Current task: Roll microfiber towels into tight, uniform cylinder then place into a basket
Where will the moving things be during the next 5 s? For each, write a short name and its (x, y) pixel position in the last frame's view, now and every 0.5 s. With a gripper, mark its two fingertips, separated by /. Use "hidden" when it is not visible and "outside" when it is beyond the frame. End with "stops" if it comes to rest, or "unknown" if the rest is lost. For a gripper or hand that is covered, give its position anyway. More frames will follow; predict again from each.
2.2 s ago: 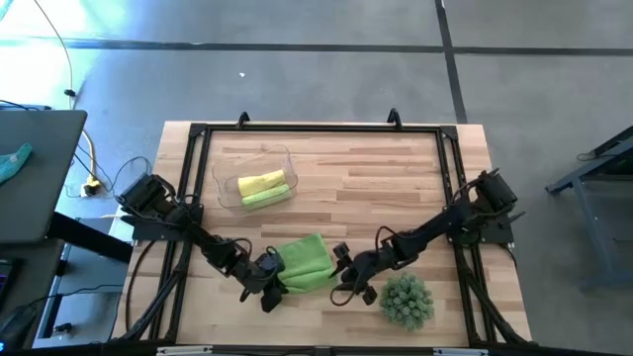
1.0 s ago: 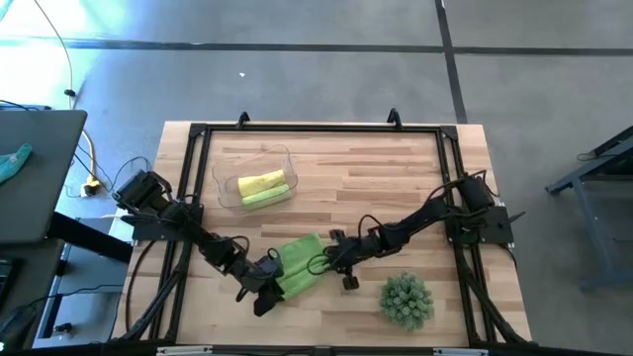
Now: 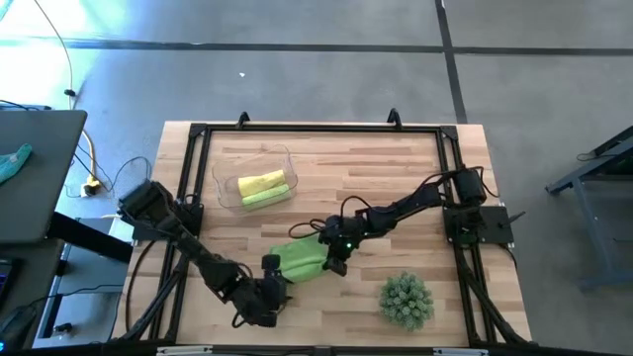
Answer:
robot's left gripper: (294, 286)/(293, 299) (280, 279)/(282, 289) (279, 280)/(283, 289) (281, 282)/(285, 290) (282, 285)/(285, 294) (291, 277)/(292, 288) (287, 268)/(288, 278) (281, 274)/(281, 275) (282, 280)/(282, 280) (283, 283)/(283, 283) (275, 277)/(277, 285)
robot's right gripper: (328, 269)/(328, 269) (328, 269)/(328, 268) (333, 272)/(328, 262) (324, 268)/(320, 260) (326, 264)/(323, 256) (330, 266)/(330, 265) (330, 264)/(330, 263) (328, 261)/(327, 255) (329, 271)/(325, 264) (324, 261)/(320, 254) (327, 264)/(327, 263)

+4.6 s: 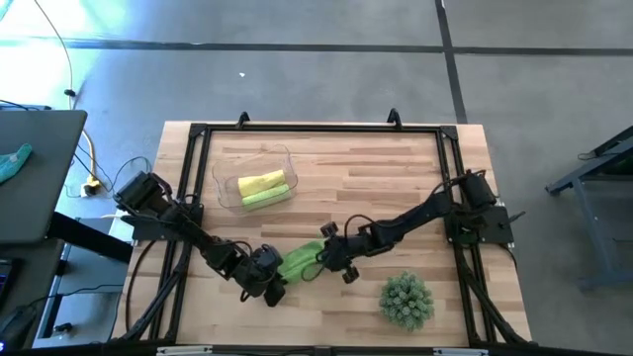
robot's left gripper: (282, 283)/(283, 285) (275, 275)/(277, 285) (287, 278)/(287, 289) (285, 277)/(287, 287) (285, 277)/(287, 287) (286, 277)/(288, 286) (286, 278)/(287, 288) (290, 271)/(290, 282) (284, 267)/(286, 274) stops
robot's right gripper: (323, 260)/(320, 253) (328, 264)/(328, 264) (330, 259)/(330, 258) (331, 258)/(329, 252) (330, 267)/(326, 258) (327, 264)/(322, 253) (328, 259)/(326, 251) (329, 259)/(329, 258) (329, 259)/(329, 258) (339, 260)/(335, 249) (328, 264)/(325, 257)

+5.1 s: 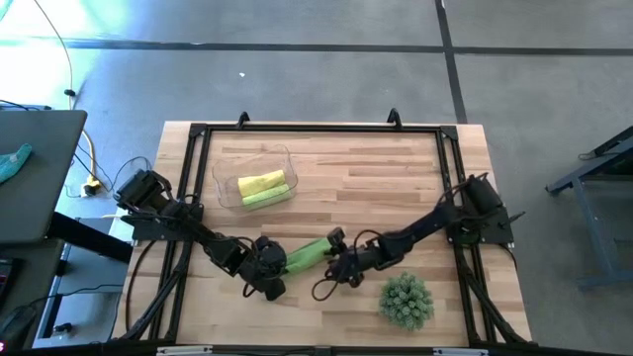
green microfiber towel: (306, 258) (304, 258) (300, 259) (297, 263) (301, 262) (303, 259) (304, 256) (304, 253) (304, 249) (296, 229) (277, 188)
robot's left gripper: (283, 271)/(283, 273) (282, 274)/(283, 276) (283, 276)/(284, 278) (283, 272)/(284, 278) (295, 257)/(297, 268) (314, 263)/(314, 276) (305, 253)/(307, 263) (302, 250)/(304, 257) (303, 254)/(303, 254) (302, 239)/(302, 239) (278, 187)/(278, 187)
robot's right gripper: (327, 261)/(324, 254) (324, 261)/(320, 250) (321, 253)/(318, 243) (324, 255)/(324, 254) (325, 261)/(325, 261) (326, 258)/(326, 258) (325, 258)/(326, 257) (336, 258)/(335, 251) (360, 249)/(357, 240) (380, 245)/(376, 236) (389, 236)/(386, 227)

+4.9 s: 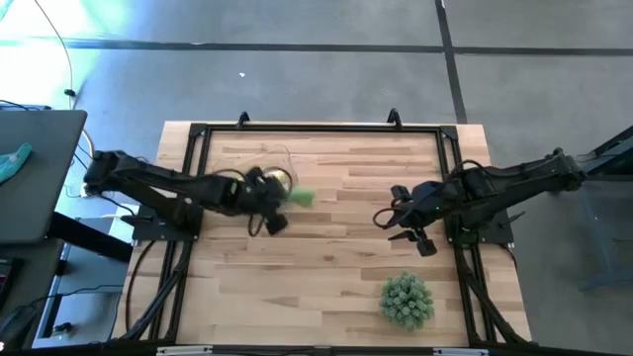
green microfiber towel: (282, 194) (257, 167) (257, 190) stops
robot's left gripper: (288, 199)/(288, 199) (261, 164)/(261, 164) (261, 187)/(261, 187) (260, 190)/(261, 193) (251, 185)/(255, 194) (252, 179)/(256, 186) (238, 183)/(241, 190) (249, 206)/(253, 213) (280, 223)/(282, 230) (280, 200)/(281, 207) (262, 179)/(266, 185)
robot's right gripper: (387, 239)/(383, 230) (394, 231)/(392, 222) (397, 225)/(395, 217) (396, 226)/(395, 218) (397, 223)/(396, 214) (397, 208)/(398, 200) (389, 211)/(390, 203) (389, 213)/(389, 204) stops

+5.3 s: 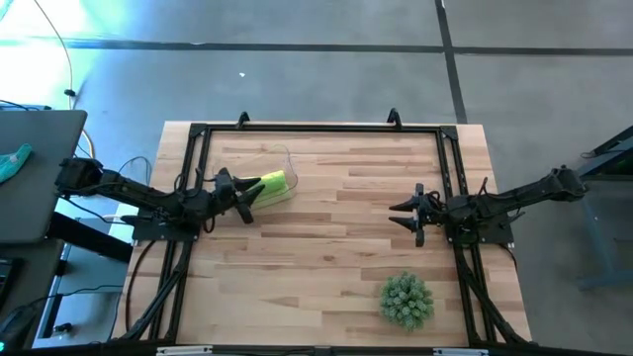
robot's left gripper: (262, 180)/(266, 185) (254, 172)/(257, 178) (233, 152)/(235, 156) (212, 139)/(213, 142) (203, 133)/(204, 135) (211, 136)/(213, 139) (228, 150)/(233, 154) stops
robot's right gripper: (388, 218)/(389, 209) (388, 218)/(389, 209) (388, 217)/(389, 209) (394, 192)/(396, 184) (417, 149)/(423, 145) (449, 132)/(456, 132) (468, 129)/(476, 131) stops

